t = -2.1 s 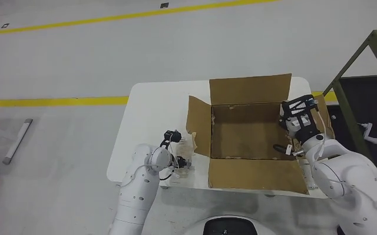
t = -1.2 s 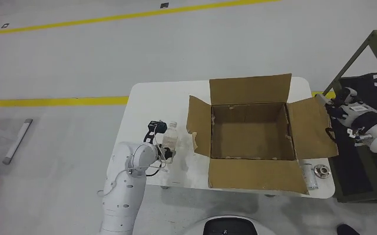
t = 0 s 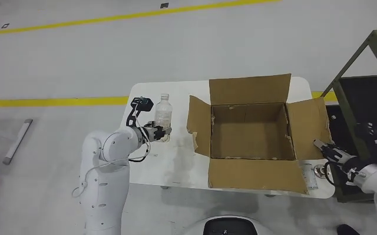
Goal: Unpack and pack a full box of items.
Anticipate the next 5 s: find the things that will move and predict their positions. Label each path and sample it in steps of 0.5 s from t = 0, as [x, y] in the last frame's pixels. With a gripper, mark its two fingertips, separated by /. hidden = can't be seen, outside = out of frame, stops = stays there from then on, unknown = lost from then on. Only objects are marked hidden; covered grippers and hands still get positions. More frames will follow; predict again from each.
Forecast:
cardboard box: [252, 132] [241, 134] [221, 136] [215, 136] stops
clear plastic bottle: [163, 118] [158, 109] [170, 93] [193, 113] [202, 123] [209, 133] [206, 140] [204, 144] [201, 147] stops
robot's left gripper: [156, 128]/[171, 130] [153, 119]/[168, 121] [165, 104]/[180, 107] [191, 126]/[203, 126] [192, 127]/[204, 127] [201, 144]/[216, 144] [199, 150]/[214, 150] [195, 152]/[210, 150] [194, 156]/[209, 154] [188, 151]/[219, 148] [186, 136]/[217, 136]
robot's right gripper: [314, 141]/[315, 141] [302, 143]/[302, 143] [280, 144]/[280, 144] [273, 147]/[274, 147] [274, 147]/[274, 147] [272, 149]/[272, 149] [273, 149]/[274, 149] [274, 149]/[274, 149] [271, 148]/[272, 148] [274, 139]/[298, 145] [307, 165]/[352, 156]

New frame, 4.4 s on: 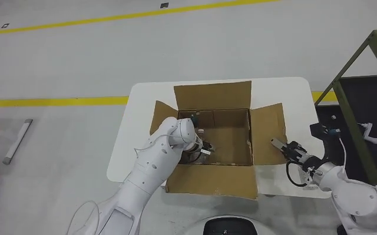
white spray bottle: [309, 173] [309, 173] [309, 173] [309, 173] [309, 173] [308, 173] [306, 171] [302, 159] [290, 139] [272, 128] [238, 144]
robot's left gripper: [187, 153]/[216, 150] [188, 139]/[219, 138] [185, 135]/[216, 136] [185, 135]/[216, 136] [185, 135]/[216, 136] [185, 135]/[216, 136] [185, 135]/[216, 136] [164, 113]/[198, 114] [120, 118]/[156, 112] [102, 127]/[139, 118] [102, 127]/[139, 118]
robot's right gripper: [270, 140]/[289, 147] [305, 154]/[350, 149] [308, 169]/[353, 161] [306, 172]/[349, 166] [291, 176]/[326, 166] [287, 177]/[321, 169] [289, 176]/[312, 171] [303, 159]/[307, 159] [310, 124]/[312, 125] [266, 127]/[268, 127] [236, 144]/[239, 143]

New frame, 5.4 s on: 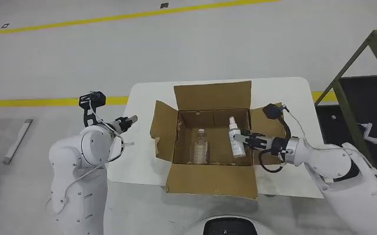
white spray bottle: [236, 138] [206, 135] [191, 141] [190, 149] stops
robot's right gripper: [234, 137]/[237, 137] [202, 134]/[206, 134] [184, 139]/[194, 139] [182, 133]/[202, 134] [242, 105]/[244, 105] [337, 160]/[338, 160] [334, 174]/[334, 174] [324, 171]/[344, 167] [319, 173]/[337, 169] [318, 173]/[337, 170] [315, 173]/[332, 170]

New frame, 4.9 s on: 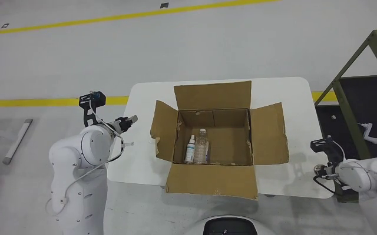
round metal flange: [322, 172] [320, 170] [316, 128] [246, 134] [223, 149] [221, 150] [220, 152] stops
robot's right gripper: [315, 173]/[333, 169] [320, 171]/[324, 170] [320, 126]/[324, 127] [246, 134]/[249, 133] [221, 149]/[224, 148] [210, 150]/[222, 146] [207, 128]/[227, 125] [316, 105]/[337, 117] [336, 137]/[336, 137] [317, 125]/[317, 125] [266, 110]/[266, 110]

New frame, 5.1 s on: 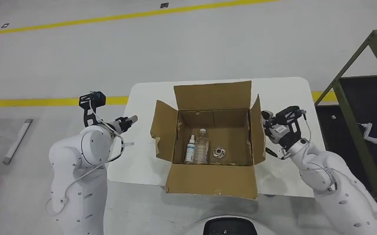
robot's left gripper: [102, 127]/[139, 118] [108, 130]/[143, 125] [133, 141]/[134, 141] [166, 134]/[166, 134] [181, 146]/[181, 146] [182, 149]/[182, 149] [185, 152]/[185, 152] [174, 149]/[189, 152] [143, 149]/[168, 144] [145, 147]/[170, 146] [136, 167]/[161, 187]
robot's right gripper: [257, 114]/[257, 114] [245, 127]/[245, 127] [298, 97]/[298, 97] [272, 85]/[273, 85] [258, 83]/[259, 83] [244, 84]/[244, 84] [248, 85]/[248, 85] [244, 97]/[244, 97] [239, 110]/[239, 109] [235, 120]/[235, 120] [235, 120]/[235, 120]

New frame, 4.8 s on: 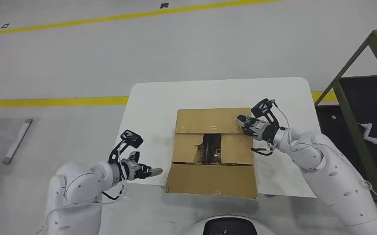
robot's left gripper: [137, 157]/[163, 172] [146, 171]/[169, 196] [157, 147]/[182, 168] [154, 140]/[182, 153] [151, 137]/[180, 149] [138, 142]/[168, 151] [141, 140]/[170, 154] [144, 142]/[172, 157] [150, 136]/[175, 153] [149, 121]/[178, 133] [138, 120]/[171, 127]
robot's right gripper: [235, 120]/[235, 120] [234, 121]/[234, 121] [243, 104]/[243, 104] [251, 93]/[251, 93] [229, 120]/[229, 120] [227, 122]/[228, 122] [230, 122]/[230, 122] stops

